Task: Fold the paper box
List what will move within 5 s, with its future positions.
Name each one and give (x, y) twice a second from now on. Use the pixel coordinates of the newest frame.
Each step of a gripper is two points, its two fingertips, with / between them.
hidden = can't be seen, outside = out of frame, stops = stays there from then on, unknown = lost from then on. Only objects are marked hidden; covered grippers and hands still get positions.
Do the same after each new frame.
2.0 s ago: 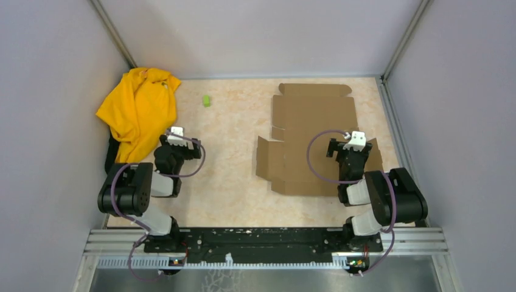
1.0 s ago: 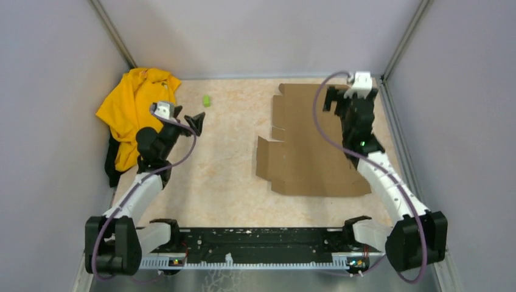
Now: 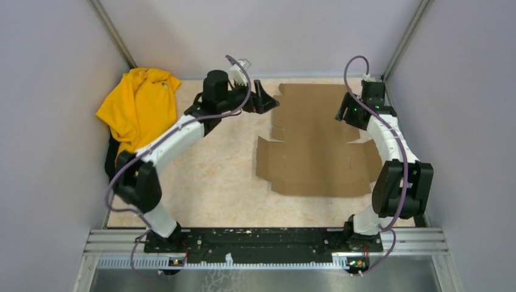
brown cardboard box blank: (317, 143) (317, 143) (317, 143) (317, 143) (317, 143) (317, 143) (317, 143) (315, 143) (304, 141) (290, 142) (286, 148)
robot's left gripper: (261, 98)/(275, 100) (250, 118)/(266, 118) (247, 130)/(262, 129) (244, 137)/(258, 137) (240, 142)/(256, 141) (240, 143)/(255, 142) (239, 143)/(255, 143) (239, 144)/(255, 143) (237, 148)/(253, 147) (234, 146)/(250, 146) (233, 143)/(249, 143)
robot's right gripper: (337, 118)/(352, 123) (365, 130)/(368, 132) (347, 132)/(362, 140) (348, 132)/(356, 136) (347, 129)/(360, 134) (347, 133)/(360, 139) (354, 135)/(366, 140) (351, 132)/(355, 134) (338, 133)/(339, 133) (321, 134)/(322, 134) (313, 140)/(314, 140)

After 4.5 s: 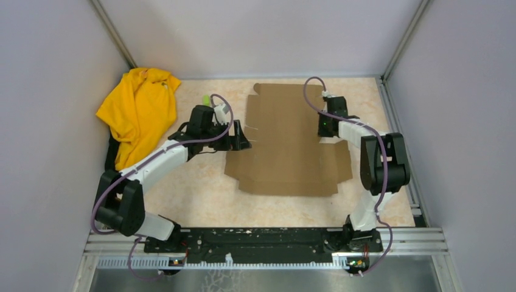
brown cardboard box blank: (288, 142) (286, 149) (284, 155) (275, 149) (271, 145) stops
robot's left gripper: (234, 146)/(250, 145) (232, 143)/(248, 142) (222, 138)/(235, 135) (221, 140)/(235, 135) (219, 128)/(224, 125) (216, 124)/(216, 124) (222, 132)/(222, 132) (233, 130)/(233, 130) (238, 130)/(238, 130) (247, 133)/(247, 133) (250, 138)/(251, 138)
robot's right gripper: (319, 134)/(320, 134) (313, 141)/(314, 141) (314, 144)/(315, 144) (305, 141)/(306, 141) (295, 133)/(305, 134) (314, 125)/(314, 125) (319, 134)/(319, 134) (312, 138)/(312, 138) (304, 133)/(304, 133) (299, 137)/(299, 137) (297, 137)/(297, 137)

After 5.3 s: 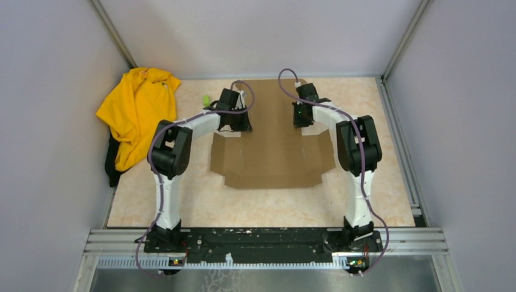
brown cardboard box blank: (272, 136) (269, 131) (265, 127) stops
robot's left gripper: (249, 130)/(250, 130) (239, 115)/(245, 114) (217, 97)/(235, 95) (216, 151)/(216, 151) (213, 164)/(213, 164) (217, 164)/(217, 164) (220, 162)/(220, 162) (230, 159)/(230, 159) (239, 165)/(239, 165) stops
robot's right gripper: (295, 127)/(295, 127) (288, 118)/(292, 118) (300, 106)/(307, 105) (317, 160)/(318, 160) (316, 169)/(317, 169) (309, 169)/(310, 169) (308, 167)/(308, 167) (300, 165)/(300, 165) (295, 171)/(295, 171) (293, 165)/(294, 165) (287, 167)/(288, 166)

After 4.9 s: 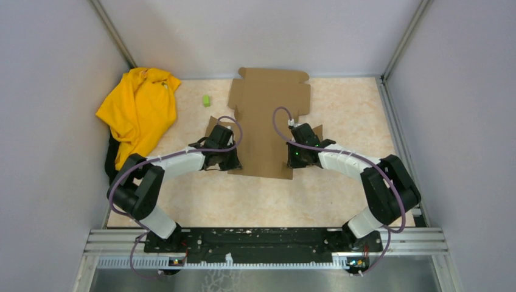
brown cardboard box blank: (267, 124) (267, 124) (267, 125) (266, 125) (266, 125) (266, 126) (265, 128) (263, 136) (277, 171) (281, 155) (272, 153)
robot's left gripper: (241, 167)/(241, 167) (241, 168)/(241, 168) (237, 129)/(252, 128) (230, 128)/(250, 126) (236, 156)/(251, 155) (231, 161)/(246, 161) (231, 163)/(247, 165) (226, 161)/(244, 164) (232, 156)/(250, 159) (230, 154)/(249, 155) (235, 166)/(253, 168)
robot's right gripper: (288, 166)/(289, 166) (285, 169)/(286, 169) (278, 116)/(289, 115) (307, 85)/(317, 88) (305, 91)/(315, 95) (304, 94)/(313, 98) (302, 98)/(307, 100) (303, 112)/(304, 112) (320, 143)/(321, 143) (330, 143)/(330, 144) (307, 135)/(317, 142)

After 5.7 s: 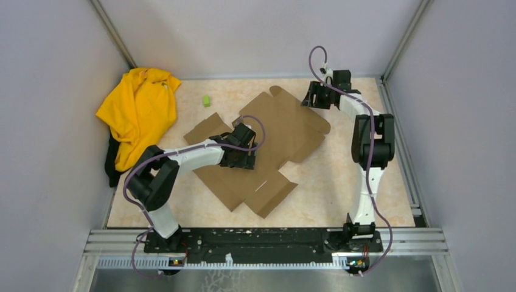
brown cardboard box blank: (258, 150) (258, 150) (259, 146) (262, 136) (268, 135) (275, 140) (281, 140) (282, 139) (281, 139) (285, 142) (289, 143)
robot's left gripper: (232, 163)/(250, 166) (231, 163)/(248, 166) (231, 162)/(248, 166) (228, 156)/(248, 161) (217, 136)/(237, 136) (209, 129)/(229, 125) (206, 121)/(224, 115) (220, 103)/(235, 100) (230, 100)/(241, 101) (235, 110)/(242, 111) (242, 113)/(246, 114)
robot's right gripper: (302, 104)/(312, 105) (298, 107)/(307, 107) (297, 116)/(299, 116) (301, 111)/(301, 111) (301, 89)/(301, 88) (301, 93)/(301, 93) (301, 87)/(301, 87) (302, 88)/(302, 87) (305, 87)/(306, 87) (304, 91)/(304, 91) (304, 92)/(304, 91)

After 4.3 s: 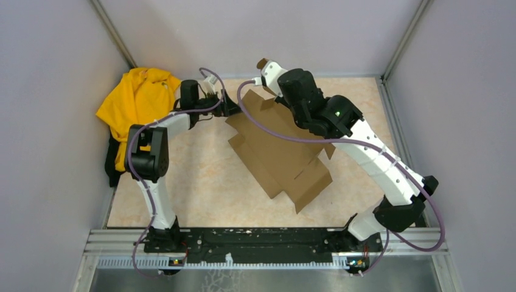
brown cardboard box blank: (283, 141) (287, 143) (291, 144) (292, 149) (289, 155) (292, 149) (297, 141) (296, 138) (293, 139) (290, 141) (286, 142)
robot's left gripper: (233, 109)/(243, 110) (240, 112)/(244, 113) (245, 121)/(249, 122) (245, 129)/(248, 130) (242, 137)/(245, 138) (242, 138)/(245, 139) (256, 134)/(259, 136) (257, 134)/(260, 135) (256, 138)/(259, 139) (255, 143)/(258, 144) (252, 149)/(255, 150)
robot's right gripper: (305, 91)/(305, 91) (304, 92)/(304, 91) (304, 92)/(304, 92) (295, 101)/(295, 101) (282, 113)/(282, 113) (286, 108)/(286, 108) (290, 105)/(291, 105) (285, 115)/(285, 115) (280, 128)/(280, 128) (273, 137)/(273, 137) (267, 146)/(267, 145)

